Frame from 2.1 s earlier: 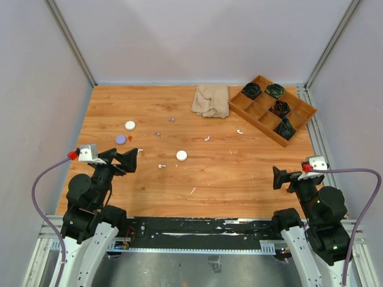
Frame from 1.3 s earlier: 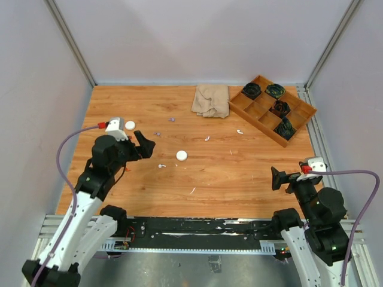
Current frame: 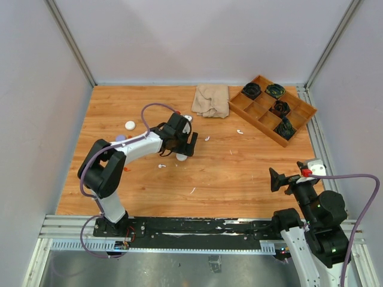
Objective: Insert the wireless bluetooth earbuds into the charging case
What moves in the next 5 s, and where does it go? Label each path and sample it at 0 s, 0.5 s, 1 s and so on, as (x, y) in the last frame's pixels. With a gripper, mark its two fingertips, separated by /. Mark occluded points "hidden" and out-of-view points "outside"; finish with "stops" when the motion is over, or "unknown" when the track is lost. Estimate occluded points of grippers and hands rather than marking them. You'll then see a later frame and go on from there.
white round charging case: (181, 155) (181, 156) (181, 156) (180, 157) (185, 155) (190, 154) (190, 153) (189, 152) (189, 151) stops
robot's left gripper: (177, 149)/(193, 153) (176, 152)/(189, 157) (178, 153)/(189, 157) (177, 154)/(187, 157) (180, 152)/(191, 151) (187, 153)/(196, 148) (188, 154)/(194, 146) (187, 154)/(190, 144) stops
robot's right gripper: (270, 167)/(297, 161) (270, 167)/(296, 161) (269, 168)/(295, 161) (266, 166)/(291, 158) (249, 151)/(269, 142) (225, 147)/(241, 137) (205, 150)/(220, 139) (195, 151)/(208, 143) (187, 152)/(196, 146) (188, 149)/(194, 145) (187, 149)/(195, 145)

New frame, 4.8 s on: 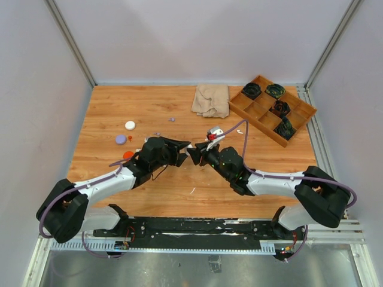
white round charging case: (189, 149) (188, 148) (189, 148) (193, 144) (202, 147) (206, 153) (208, 159) (208, 163) (208, 163) (204, 161) (200, 155)
robot's left gripper: (188, 153)/(189, 142) (187, 151)/(188, 140) (188, 151)/(189, 141) (184, 150)/(190, 138) (177, 141)/(190, 141) (192, 146)/(201, 162) (204, 155)/(206, 168) (207, 160)/(207, 166) (207, 163)/(207, 167) (202, 159)/(202, 163) (197, 154)/(198, 158)
robot's right gripper: (187, 148)/(194, 144) (186, 149)/(193, 145) (186, 150)/(190, 148) (192, 147)/(196, 144) (203, 148)/(206, 145) (210, 155)/(212, 151) (211, 161)/(211, 157) (211, 164)/(211, 160) (211, 166)/(211, 162) (210, 165)/(212, 150) (204, 162)/(205, 152)

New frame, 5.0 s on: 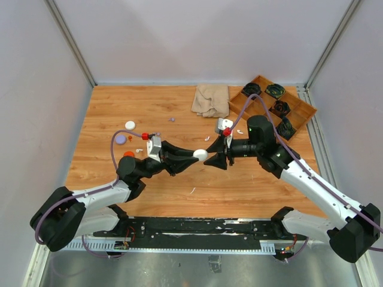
robot's left gripper: (197, 154)/(198, 158) (196, 153)/(197, 157) (196, 153)/(197, 158) (198, 155)/(199, 163) (199, 158)/(200, 166) (199, 158)/(200, 166) (199, 159)/(200, 164) (199, 158)/(200, 165) (199, 159)/(200, 164) (195, 159)/(196, 163) (193, 157)/(195, 162)
robot's right gripper: (204, 163)/(206, 152) (201, 160)/(201, 152) (201, 159)/(201, 155) (203, 160)/(203, 156) (204, 162)/(204, 158) (203, 162)/(203, 158) (201, 165)/(201, 161) (202, 164)/(202, 159) (202, 163)/(202, 159) (199, 165)/(199, 149) (195, 160)/(197, 142)

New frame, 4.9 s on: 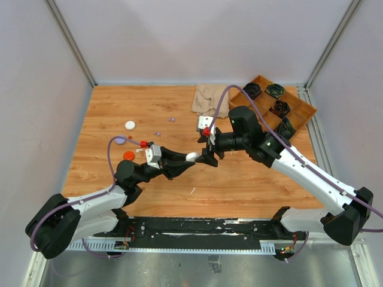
white round charging case: (193, 158) (192, 159) (192, 160) (192, 160) (192, 160) (193, 160) (191, 159) (189, 158) (185, 156) stops
robot's left gripper: (193, 157)/(195, 162) (193, 157)/(194, 162) (193, 160)/(194, 165) (193, 160)/(194, 164) (193, 160)/(195, 165) (194, 162)/(195, 167) (193, 164)/(195, 169) (187, 158)/(189, 163) (182, 156)/(185, 161) stops
robot's right gripper: (195, 161)/(197, 143) (195, 158)/(198, 140) (195, 154)/(200, 135) (195, 160)/(198, 139) (194, 161)/(198, 141) (196, 158)/(201, 139) (197, 156)/(202, 137) (202, 148)/(211, 132) (207, 141)/(217, 133) (204, 138)/(212, 132) (201, 142)/(208, 136)

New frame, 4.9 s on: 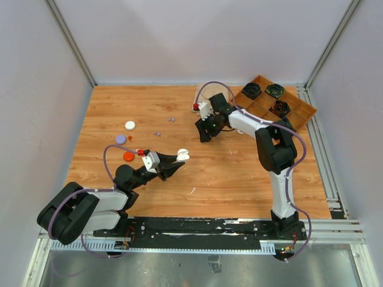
robot's right gripper: (201, 141)/(208, 135) (204, 145)/(208, 141) (206, 146)/(211, 143) (204, 140)/(208, 136) (204, 143)/(208, 139) (203, 144)/(207, 141) (204, 145)/(208, 141) (203, 143)/(207, 139) (202, 139)/(205, 135) (202, 142)/(206, 138) (206, 137)/(209, 133)

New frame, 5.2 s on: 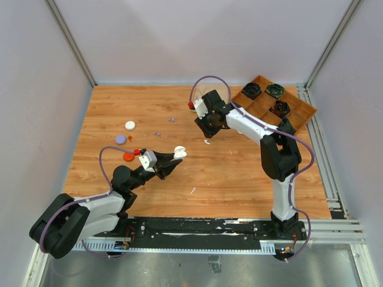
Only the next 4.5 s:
robot's left gripper: (179, 154)/(182, 158) (178, 153)/(181, 157) (173, 150)/(176, 153) (172, 150)/(175, 152) (175, 153)/(178, 155) (174, 152)/(177, 155) (173, 152)/(176, 155) (174, 153)/(177, 156) stops
robot's right gripper: (206, 137)/(210, 133) (204, 138)/(208, 134) (198, 132)/(202, 128) (195, 135)/(210, 126) (198, 144)/(213, 136) (201, 145)/(215, 135) (202, 140)/(212, 133) (202, 141)/(208, 136) (201, 144)/(205, 141) (203, 145)/(206, 143)

